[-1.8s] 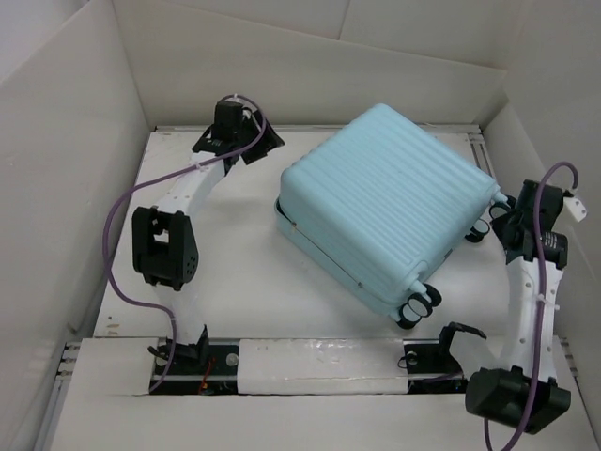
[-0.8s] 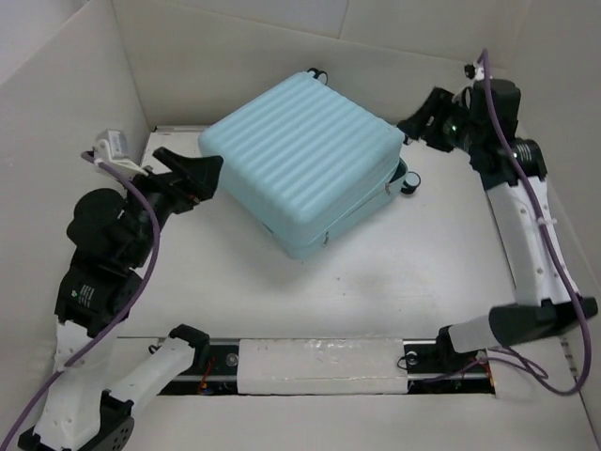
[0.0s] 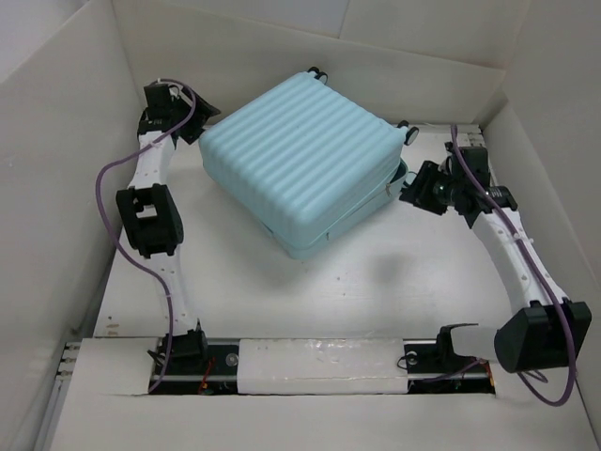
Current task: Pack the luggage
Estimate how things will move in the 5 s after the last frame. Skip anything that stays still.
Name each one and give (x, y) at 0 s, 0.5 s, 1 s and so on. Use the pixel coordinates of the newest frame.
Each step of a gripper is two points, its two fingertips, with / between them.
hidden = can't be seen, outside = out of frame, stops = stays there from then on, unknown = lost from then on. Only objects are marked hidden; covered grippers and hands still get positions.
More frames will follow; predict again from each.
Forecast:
light blue suitcase: (304, 163) (316, 174) (308, 182) (308, 182) (306, 179) (304, 176) stops
robot's left gripper: (206, 129)/(219, 111) (249, 138)/(259, 124) (231, 166)/(250, 152) (195, 203)/(221, 186) (219, 188)/(240, 173) (214, 159)/(233, 143) (221, 169)/(241, 152) (220, 192)/(229, 186) (242, 236)/(251, 228) (272, 253)/(283, 247) (313, 267)/(325, 265)
robot's right gripper: (402, 197)/(414, 203) (407, 180)/(422, 193) (389, 161)/(404, 170) (405, 186)/(411, 189) (374, 217)/(376, 217) (365, 223)/(367, 223) (356, 227)/(363, 228) (380, 229)/(380, 229) (369, 219)/(376, 217) (359, 228)/(362, 226) (360, 228)/(360, 228)

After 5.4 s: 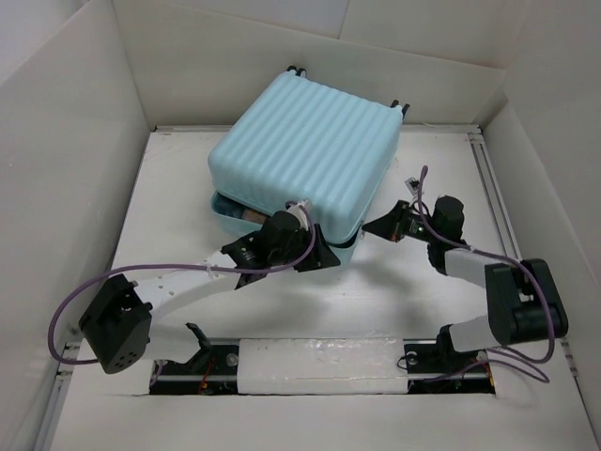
robot's left gripper: (329, 262)/(339, 261) (330, 256)/(340, 254) (310, 242)/(324, 237) (211, 218)/(225, 205) (226, 228)/(237, 219) (283, 262)/(291, 259) (304, 259)/(312, 256) (319, 264)/(327, 261) (325, 264)/(332, 261) (263, 219)/(290, 207) (183, 155)/(195, 133)
robot's right gripper: (362, 227)/(362, 227) (362, 249)/(362, 249) (348, 268)/(354, 267) (359, 237)/(375, 234) (355, 236)/(362, 233) (355, 236)/(356, 235) (359, 237)/(359, 237) (355, 250)/(355, 250) (335, 251)/(335, 251) (321, 251)/(321, 251) (367, 209)/(367, 209)

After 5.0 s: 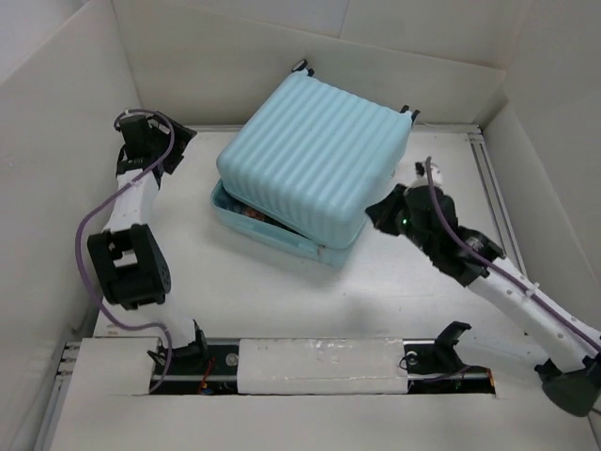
light blue suitcase: (312, 168) (306, 169) (299, 172) (293, 175) (293, 176) (293, 175) (292, 174) (292, 173) (292, 173) (295, 176) (301, 181)
robot's left gripper: (183, 155)/(195, 133) (219, 184)/(230, 171) (203, 222)/(224, 204) (197, 187)/(223, 169) (206, 212)/(212, 207) (225, 249)/(229, 246) (235, 245)/(238, 243) (236, 245)/(240, 242) (237, 245)/(240, 243) (232, 243)/(235, 241) (225, 233)/(228, 231)
robot's right gripper: (367, 210)/(367, 210) (378, 184)/(378, 184) (363, 146)/(377, 151) (407, 183)/(407, 183) (375, 225)/(385, 225) (364, 223)/(372, 221) (365, 217)/(365, 217) (362, 215)/(369, 214) (367, 213)/(367, 213) (335, 240)/(335, 240) (276, 260)/(276, 260)

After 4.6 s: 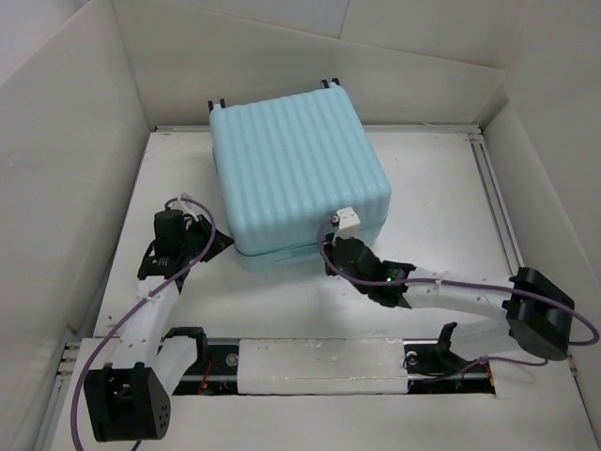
light blue suitcase: (299, 179) (302, 182) (340, 194) (351, 206) (358, 213) (358, 213) (345, 207) (311, 190) (298, 184) (300, 187) (300, 189)
robot's left gripper: (231, 242)/(234, 240) (222, 230)/(225, 228) (267, 241)/(270, 240) (281, 260)/(283, 259) (242, 203)/(263, 196) (241, 161)/(263, 140) (272, 149)/(283, 131) (222, 160)/(225, 142) (201, 179)/(208, 165) (202, 190)/(208, 175) (203, 191)/(209, 177)
robot's right gripper: (318, 252)/(318, 252) (271, 262)/(271, 262) (296, 285)/(296, 285) (287, 305)/(287, 305) (309, 334)/(324, 320) (410, 242)/(426, 246) (428, 230)/(451, 245) (392, 170)/(409, 178) (375, 219)/(378, 218) (361, 285)/(370, 282) (354, 276)/(365, 271)

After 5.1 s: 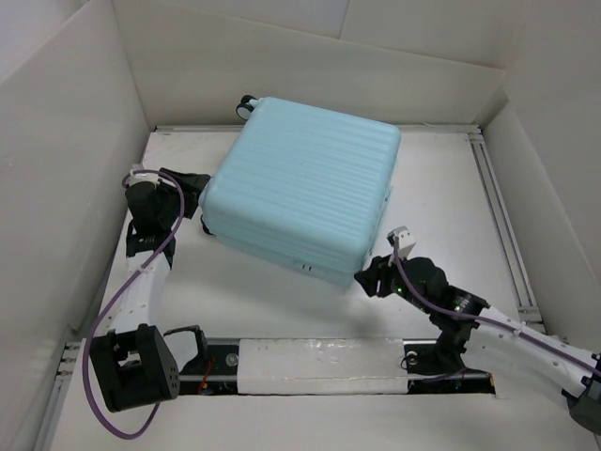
light blue suitcase: (300, 189) (301, 189) (305, 191) (308, 180) (304, 184) (297, 175) (299, 171) (301, 168) (290, 166) (286, 168) (282, 169)
robot's left gripper: (203, 191)/(209, 177) (203, 191)/(209, 177) (205, 188)/(211, 174) (208, 195)/(212, 182) (217, 212)/(221, 202) (207, 211)/(210, 203) (238, 229)/(243, 225) (240, 225)/(246, 219) (214, 212)/(218, 202) (200, 211)/(202, 200) (199, 209)/(200, 197)
robot's right gripper: (354, 274)/(366, 269) (357, 272)/(357, 272) (353, 282)/(353, 282) (368, 267)/(368, 267) (376, 258)/(376, 258) (371, 228)/(371, 228) (257, 296)/(257, 296) (384, 223)/(386, 223) (393, 224)/(405, 227) (372, 215)/(382, 213) (368, 209)/(374, 205)

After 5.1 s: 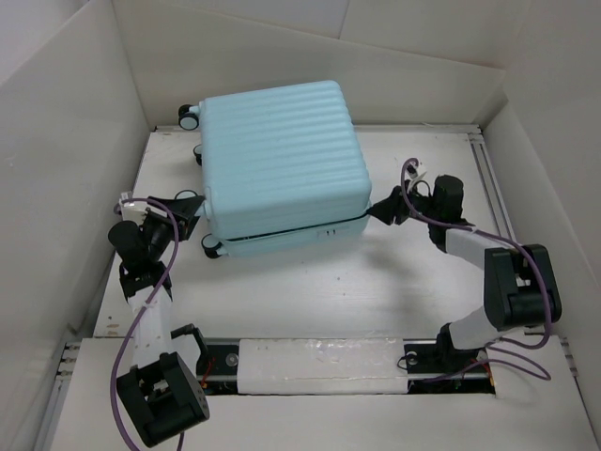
light blue suitcase: (282, 169) (282, 169) (283, 169) (284, 177) (284, 175) (291, 172) (294, 172) (294, 170) (295, 168) (294, 168) (287, 166)
robot's left gripper: (198, 208)/(200, 197) (198, 208)/(201, 197) (199, 208)/(201, 197) (193, 194)/(196, 185) (196, 209)/(199, 200) (224, 226)/(227, 220) (230, 228)/(235, 223) (229, 221)/(235, 214) (226, 220)/(231, 213) (224, 218)/(229, 210) (216, 210)/(221, 200)
robot's right gripper: (367, 209)/(372, 206) (368, 211)/(373, 208) (370, 215)/(370, 215) (356, 245)/(356, 245) (361, 231)/(361, 231) (288, 290)/(288, 290) (350, 223)/(352, 223) (383, 225)/(396, 226) (380, 204)/(390, 203) (390, 187)/(399, 184) (379, 191)/(385, 188)

